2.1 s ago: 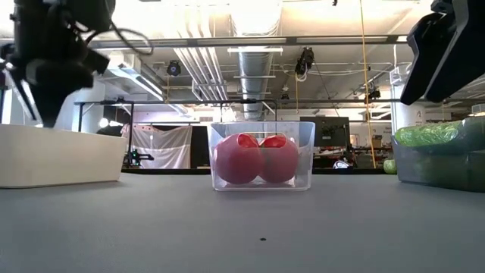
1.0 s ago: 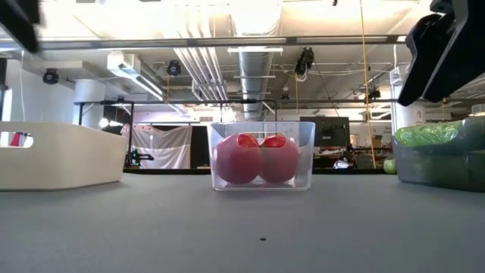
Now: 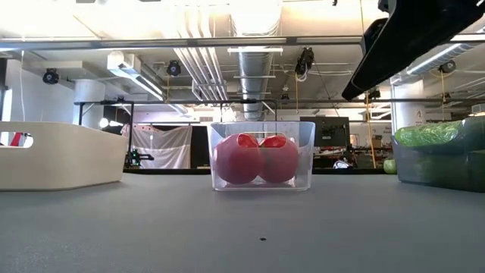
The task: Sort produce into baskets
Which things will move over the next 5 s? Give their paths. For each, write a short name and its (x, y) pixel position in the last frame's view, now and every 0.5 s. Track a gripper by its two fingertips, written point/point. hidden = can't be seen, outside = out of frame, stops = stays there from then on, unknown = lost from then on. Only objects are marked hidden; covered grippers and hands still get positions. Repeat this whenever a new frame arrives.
robot's left gripper: outside outside outside outside (51, 82)/(33, 88) (68, 130)/(68, 143) (75, 148)/(80, 162) (75, 141)/(79, 157) (60, 125)/(61, 142) (158, 59)/(170, 63) (227, 80)/(234, 76)
robot's right gripper: (359, 85)/(347, 95) (364, 92)/(351, 101) (364, 92)/(351, 101) (363, 92)/(350, 101) (363, 89)/(349, 99) (374, 105)/(357, 111) (367, 99)/(352, 110) (371, 98)/(353, 110) (367, 51)/(352, 58) (380, 97)/(387, 82) (362, 134)/(382, 125)

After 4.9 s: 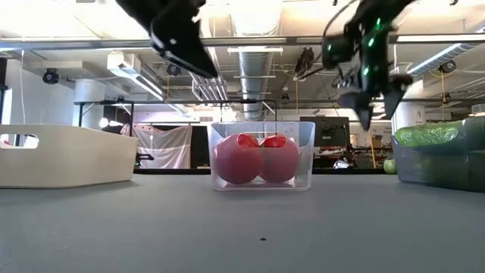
green apple: (393, 166) (393, 166) (391, 166) (385, 167) (379, 167) (376, 168) (363, 168) (328, 168) hidden hidden hidden
robot's left gripper: (208, 78)/(216, 78) (234, 91)/(240, 91) (217, 113)/(223, 112) (205, 129)/(209, 131) (192, 132)/(200, 140) (188, 152)/(197, 162) (189, 168)/(198, 179) (190, 156)/(199, 164) (208, 82)/(214, 81) (212, 89)/(212, 87) (209, 83)/(206, 81)
robot's right gripper: (368, 125)/(387, 113) (365, 150)/(386, 140) (367, 157)/(388, 146) (379, 169)/(397, 156) (366, 157)/(383, 145) (364, 163)/(386, 155) (365, 168)/(377, 164) (313, 171)/(320, 169) (270, 166)/(275, 165) (239, 163)/(245, 163) (242, 148)/(249, 151)

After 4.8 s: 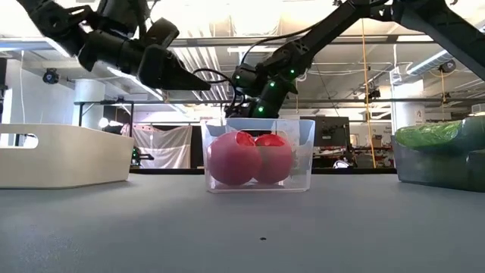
green apple: hidden hidden hidden hidden hidden hidden (208, 74) (133, 89) hidden hidden hidden
robot's left gripper: (211, 88)/(211, 88) (208, 98)/(208, 94) (226, 132)/(227, 131) (229, 156)/(228, 159) (239, 168)/(236, 173) (241, 169)/(239, 174) (236, 102)/(235, 101) (149, 88)/(147, 85) (71, 125)/(70, 127) (56, 157)/(53, 165) (66, 159)/(60, 169)
robot's right gripper: (236, 162)/(244, 163) (254, 123)/(261, 127) (278, 118)/(286, 122) (294, 117)/(302, 122) (294, 130)/(303, 135) (293, 130)/(302, 135) (285, 103)/(293, 110) (290, 110)/(293, 117) (304, 82)/(298, 96) (331, 53)/(314, 74) (341, 43)/(321, 71)

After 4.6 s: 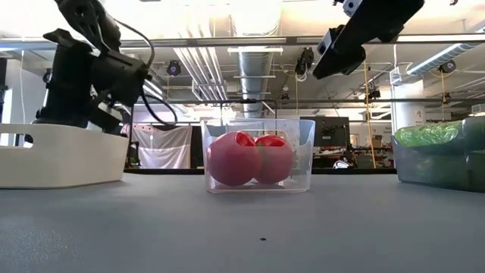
green fruit: hidden hidden hidden hidden hidden hidden hidden hidden hidden (119, 123) (70, 129)
robot's left gripper: (55, 159)/(51, 168) (70, 158)/(64, 167) (66, 152)/(59, 164) (108, 117)/(99, 130) (128, 113)/(132, 123) (121, 137)/(138, 139) (113, 156)/(131, 162) (101, 164)/(117, 172) (94, 166)/(101, 172) (105, 135)/(108, 139) (57, 124)/(56, 127)
robot's right gripper: (336, 51)/(317, 73) (341, 37)/(320, 66) (314, 25)/(294, 42) (315, 28)/(299, 49) (297, 30)/(286, 50) (302, 56)/(292, 71) (304, 61)/(295, 76) (308, 68)/(299, 82) (312, 74)/(302, 87) (310, 74)/(300, 85) (305, 68)/(296, 81)

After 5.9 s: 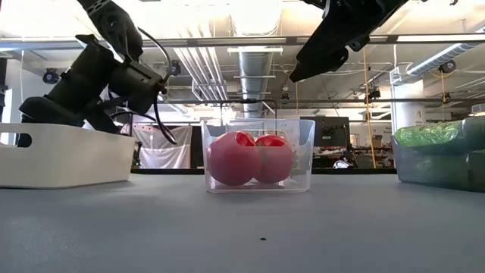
robot's left gripper: (26, 158)/(17, 164) (54, 136)/(48, 139) (143, 114)/(142, 114) (216, 110)/(219, 107) (206, 85)/(207, 78) (160, 49)/(155, 36) (137, 42)/(128, 26) (127, 50)/(115, 34) (129, 54)/(118, 39) (130, 66)/(120, 51) (131, 68)/(120, 54)
robot's right gripper: (301, 61)/(293, 78) (300, 61)/(292, 77) (307, 79)/(299, 92) (291, 79)/(286, 87) (286, 93)/(286, 96) (287, 89)/(289, 90) (319, 37)/(319, 37) (391, 15)/(391, 15) (398, 54)/(398, 54) (381, 84)/(381, 84) (392, 72)/(392, 72)

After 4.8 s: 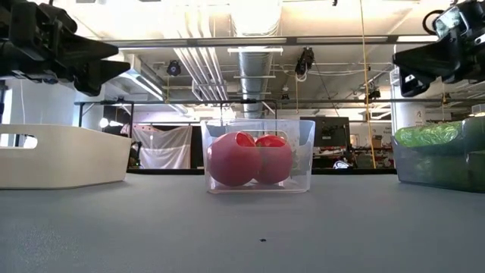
robot's left gripper: (130, 66)/(120, 52) (131, 72)/(120, 60) (129, 84)/(118, 73) (130, 84)/(120, 73) (131, 87)/(120, 77) stops

